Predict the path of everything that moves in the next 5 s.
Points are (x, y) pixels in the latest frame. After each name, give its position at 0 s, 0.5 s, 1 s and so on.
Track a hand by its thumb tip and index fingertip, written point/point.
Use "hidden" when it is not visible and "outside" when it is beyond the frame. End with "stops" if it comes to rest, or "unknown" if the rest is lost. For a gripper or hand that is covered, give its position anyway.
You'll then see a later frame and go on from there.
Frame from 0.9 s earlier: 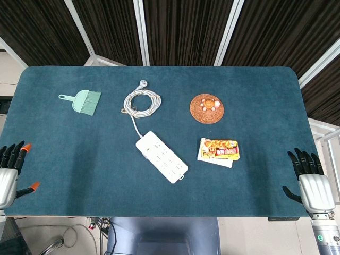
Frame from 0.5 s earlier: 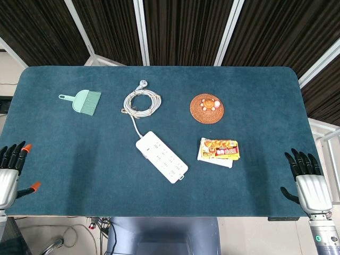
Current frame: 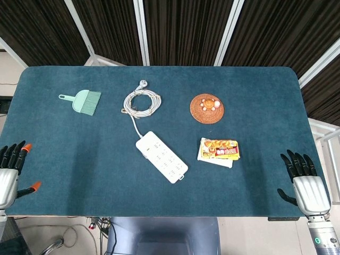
left robot hand: (40, 182)/(31, 144) (46, 183)/(38, 146) (69, 176)/(67, 137) (92, 168)/(97, 130) (107, 165)/(115, 127) (113, 165)/(122, 129) (120, 164)/(130, 130) (131, 161)/(143, 133) (136, 161)/(150, 137) (139, 161)/(154, 141) (142, 162)/(156, 143)
right robot hand: (278, 189)/(281, 155) (261, 182)/(255, 155) (220, 190)/(201, 165) (199, 189)/(182, 168) (188, 188)/(172, 170) (185, 189)/(170, 171) (184, 189)/(169, 172) (186, 190)/(171, 172) (189, 190)/(173, 172) stops

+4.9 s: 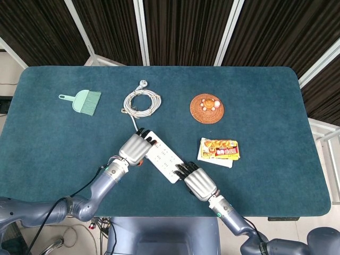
white charger plug: (147, 152) (147, 152) (147, 152) (147, 152) (149, 151) (149, 151) (150, 151) (152, 148) (151, 143) (136, 138) (116, 138)
left robot hand: (142, 161)/(156, 143) (143, 162)/(157, 145) (145, 161)/(157, 145) (146, 160)/(157, 145) (147, 159)/(158, 145) (148, 159)/(159, 144) (148, 158)/(160, 143) (151, 156)/(162, 140) (149, 150)/(160, 133) (133, 147)/(142, 128) (110, 157)/(118, 130)
right robot hand: (190, 190)/(174, 172) (190, 190)/(175, 172) (191, 189)/(176, 172) (192, 189)/(177, 171) (192, 189)/(177, 171) (192, 190)/(177, 171) (191, 191)/(176, 172) (190, 191)/(175, 172) (190, 190)/(175, 170) (196, 181)/(182, 160) (212, 162)/(202, 140)

